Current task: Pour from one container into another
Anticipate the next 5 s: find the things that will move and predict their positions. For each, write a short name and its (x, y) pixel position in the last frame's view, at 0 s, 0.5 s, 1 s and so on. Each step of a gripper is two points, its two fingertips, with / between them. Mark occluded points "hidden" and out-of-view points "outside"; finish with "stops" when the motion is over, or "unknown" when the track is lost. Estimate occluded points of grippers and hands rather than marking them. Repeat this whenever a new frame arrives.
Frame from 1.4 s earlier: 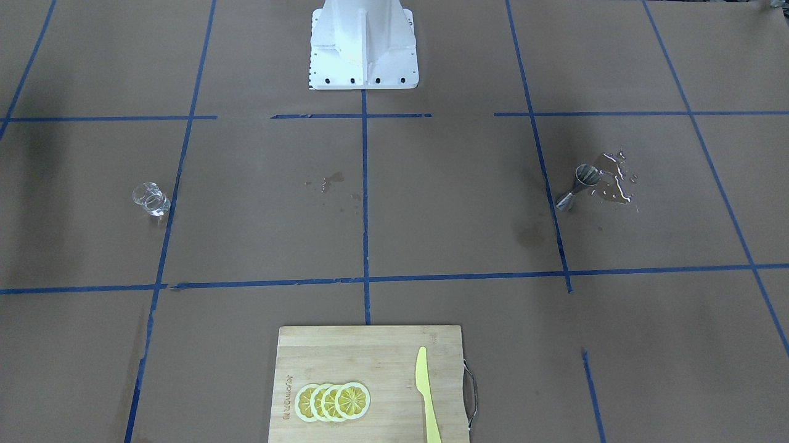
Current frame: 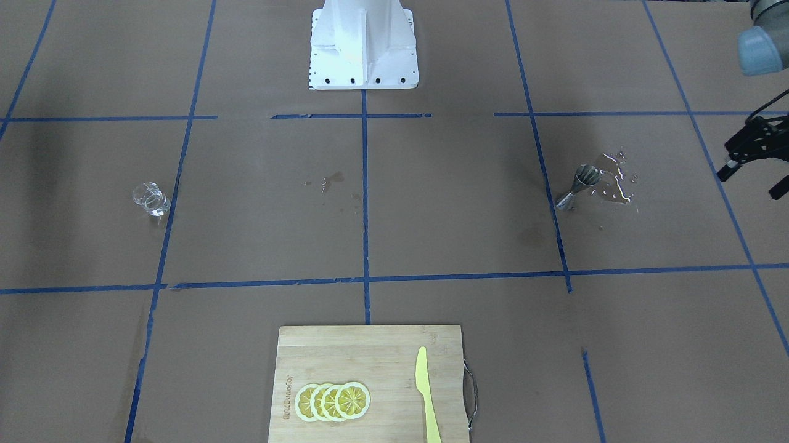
robot's left gripper: (773, 197)/(725, 181) (649, 188)/(602, 175) (612, 171)/(568, 168) (597, 156)/(559, 157) (604, 158)/(565, 161) (598, 170)/(559, 174) (591, 180)/(553, 185) (586, 188)/(550, 193) (599, 195)/(563, 201) (588, 200)/(561, 204) (578, 203)/(569, 203)

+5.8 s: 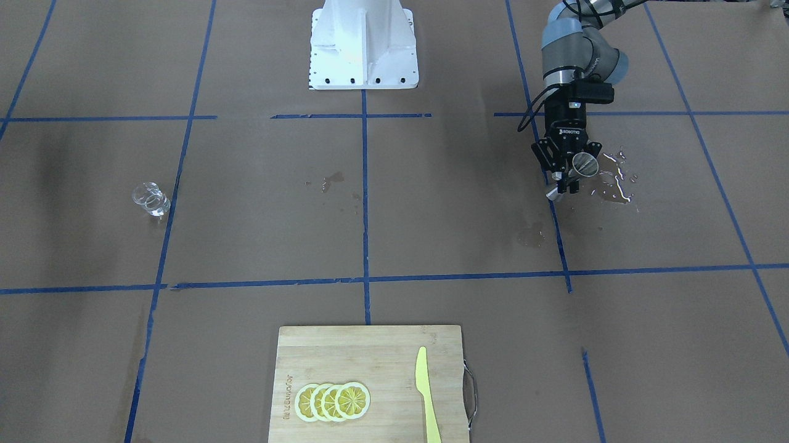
steel double-cone jigger: (574, 175) (550, 172) (525, 169) (504, 166) (498, 166) stops
robot's left gripper: (574, 195)/(564, 194) (536, 189)/(525, 187) (510, 187)/(499, 185) (502, 187)/(491, 184) (497, 187)/(486, 184) stops
robot's right gripper: outside (101, 190)/(52, 207) (209, 170)/(163, 183) (211, 167)/(166, 169) (177, 176)/(135, 174) (176, 176)/(134, 174) (179, 181)/(135, 179) (181, 184)/(137, 182) (175, 195)/(131, 191) (171, 200)/(126, 196) (177, 206)/(134, 201)

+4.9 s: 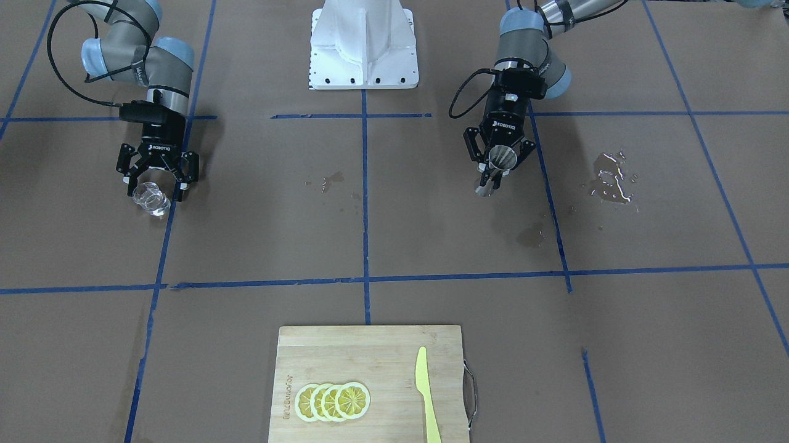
small clear glass cup: (150, 199) (153, 198) (155, 197) (185, 189) (225, 178) (265, 167) (290, 151) (307, 131) (317, 129) (326, 127) (332, 126)
steel double-cone jigger: (496, 170) (496, 170) (496, 170) (474, 169) (446, 168) (418, 168) (397, 165) (381, 163) (377, 162) (372, 162) (369, 162)
robot's left gripper: (495, 190)/(485, 187) (495, 189)/(485, 187) (495, 189)/(485, 187) (495, 189)/(484, 187) (478, 189)/(467, 186) (414, 187)/(404, 182) (393, 181)/(385, 176) (379, 181)/(371, 176) (374, 181)/(366, 176) (372, 183)/(364, 177) (364, 183)/(356, 178)
robot's right gripper: (176, 205)/(133, 200) (175, 209)/(134, 204) (169, 212)/(145, 210) (186, 205)/(161, 206) (244, 196)/(217, 199) (287, 184)/(260, 189) (307, 159)/(280, 166) (324, 142)/(296, 149) (342, 135)/(315, 141) stops

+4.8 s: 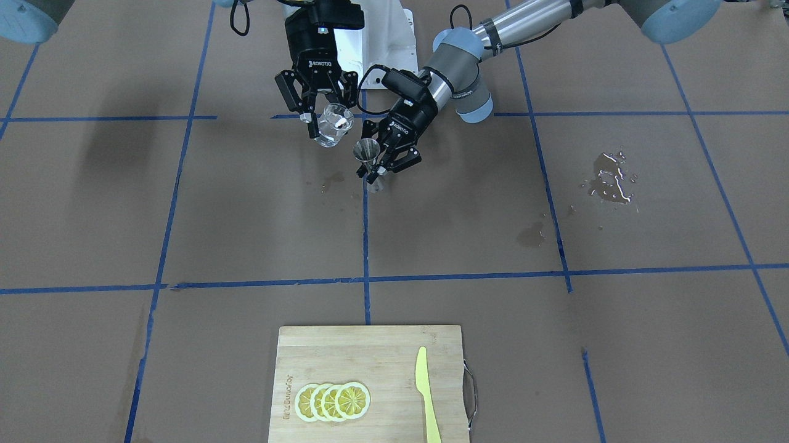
robot's right gripper: (344, 138)/(319, 141) (340, 143)/(315, 144) (341, 144)/(317, 145) (337, 147)/(315, 147) (333, 149)/(313, 149) (329, 152)/(310, 151) (327, 152)/(311, 151) stops

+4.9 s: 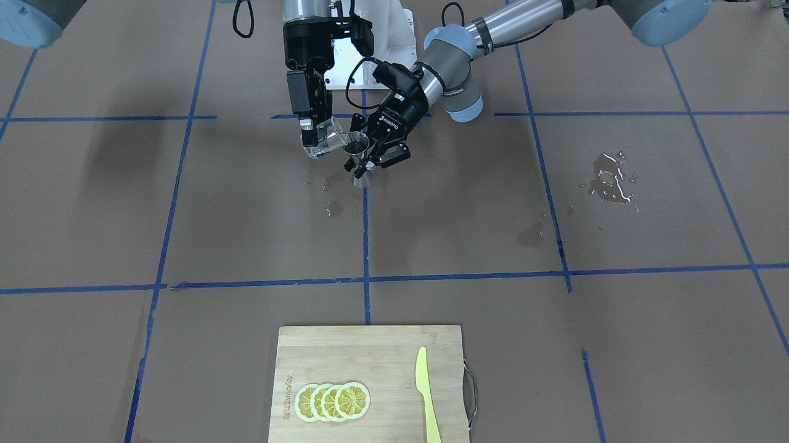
small clear glass cup: (324, 139) (328, 135) (331, 131) (328, 124) (312, 125) (289, 132) (273, 138) (267, 141) stops
steel double-cone jigger: (357, 159) (357, 159) (357, 159) (386, 159) (443, 159) (516, 160) (575, 160) (613, 158) (645, 157) (640, 157) (636, 157)
robot's left gripper: (354, 177)/(346, 171) (354, 177)/(346, 172) (353, 176)/(345, 171) (372, 180)/(363, 175) (426, 178)/(415, 174) (508, 177)/(497, 174) (599, 177)/(588, 175) (651, 176)/(641, 174) (640, 176)/(632, 174) (642, 173)/(633, 172) (635, 174)/(627, 172)
robot's right gripper: (322, 153)/(312, 151) (328, 150)/(315, 147) (336, 147)/(317, 146) (339, 138)/(313, 140) (328, 135)/(297, 139) (303, 145)/(272, 149) (288, 153)/(257, 156) (280, 158)/(250, 160) stops

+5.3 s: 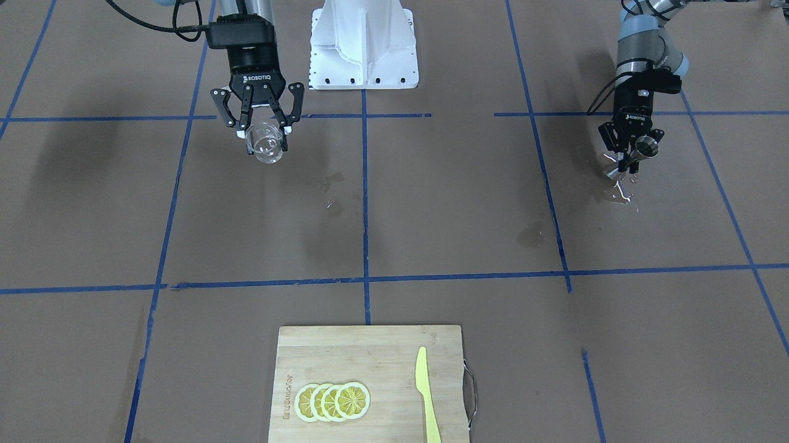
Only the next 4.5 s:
robot's left gripper: (632, 174)/(623, 173) (630, 175)/(621, 174) (627, 174)/(618, 173) (625, 174)/(616, 172) (630, 173)/(609, 170) (639, 170)/(601, 163) (644, 160)/(606, 150) (639, 149)/(602, 136) (654, 141)/(617, 128) (678, 131)/(642, 114)

